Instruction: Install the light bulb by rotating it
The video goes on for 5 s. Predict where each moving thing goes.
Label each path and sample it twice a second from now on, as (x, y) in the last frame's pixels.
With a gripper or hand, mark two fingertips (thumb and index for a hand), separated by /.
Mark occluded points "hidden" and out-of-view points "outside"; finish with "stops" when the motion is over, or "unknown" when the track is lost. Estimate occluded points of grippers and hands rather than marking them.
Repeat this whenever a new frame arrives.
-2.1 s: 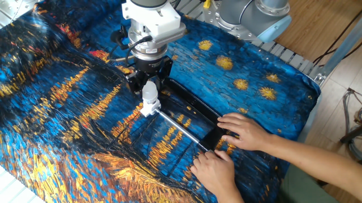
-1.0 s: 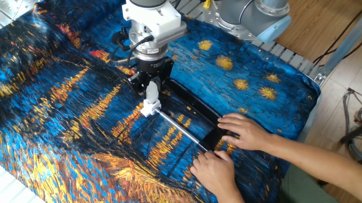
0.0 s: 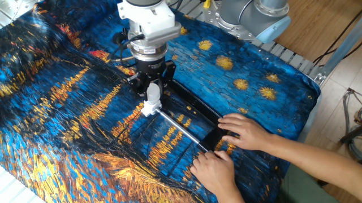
gripper: (161, 94)/(151, 98) (158, 94)/(147, 97) (155, 95)/(146, 96) (155, 97)/(147, 96) (158, 97)/(144, 95) (165, 91)/(140, 89) (165, 83)/(139, 86) (166, 83)/(142, 92) (163, 85)/(141, 97) (161, 86)/(141, 99) (159, 88)/(143, 99)

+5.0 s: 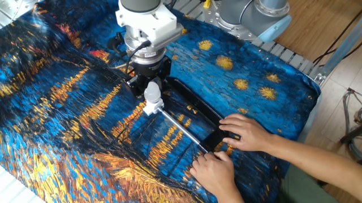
gripper: (160, 88)/(143, 99) (160, 90)/(147, 98) (160, 93)/(151, 98) (161, 93)/(151, 97) (158, 94)/(148, 96) (165, 85)/(139, 91) (164, 81)/(141, 90) (160, 81)/(140, 93) (158, 84)/(141, 95) (159, 86)/(143, 97) (157, 90)/(146, 98)

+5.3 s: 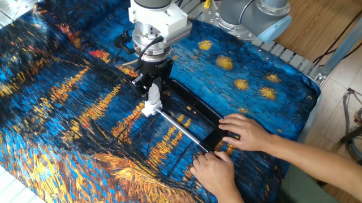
gripper: (157, 92)/(148, 98) (158, 92)/(151, 95) (160, 93)/(153, 95) (160, 95)/(153, 97) (155, 96)/(151, 96) (158, 99)/(154, 98) (161, 100)/(157, 99) (168, 99)/(152, 95) (172, 93)/(149, 90) (168, 87)/(147, 84) (171, 81)/(147, 79)

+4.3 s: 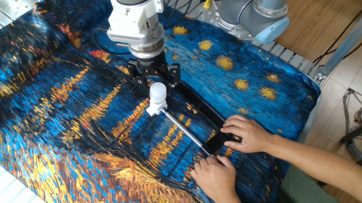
hand on the right: (225, 143)/(221, 130) (225, 142)/(221, 128) (224, 141)/(220, 127) (193, 129)/(186, 113) (192, 124)/(183, 109) (219, 130)/(211, 117) (227, 137)/(222, 124) stops
gripper: (171, 90)/(148, 87) (167, 84)/(146, 81) (172, 75)/(147, 80) (166, 75)/(144, 88) (163, 80)/(144, 94) (163, 82)/(144, 96) (162, 81)/(144, 96) (161, 83)/(144, 97) (161, 87)/(146, 100) (163, 87)/(148, 99) (164, 86)/(149, 98)

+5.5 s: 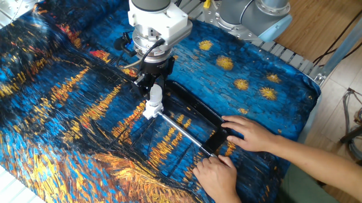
gripper: (162, 86)/(148, 97) (160, 87)/(148, 96) (158, 90)/(150, 95) (159, 91)/(154, 94) (159, 92)/(157, 93) (160, 95)/(158, 95) (162, 96)/(161, 96) (164, 97)/(161, 96) (164, 96)/(158, 94) (168, 93)/(152, 89) (170, 93)/(149, 88)

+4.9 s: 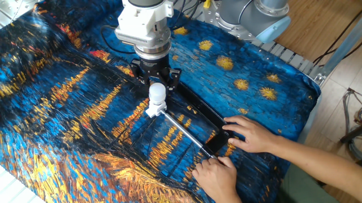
gripper: (169, 93)/(149, 88) (172, 88)/(150, 85) (173, 81)/(152, 85) (164, 81)/(146, 91) (163, 85)/(147, 98) (165, 85)/(150, 98) (162, 86)/(147, 98) (162, 87)/(147, 98) (163, 84)/(149, 96) stops

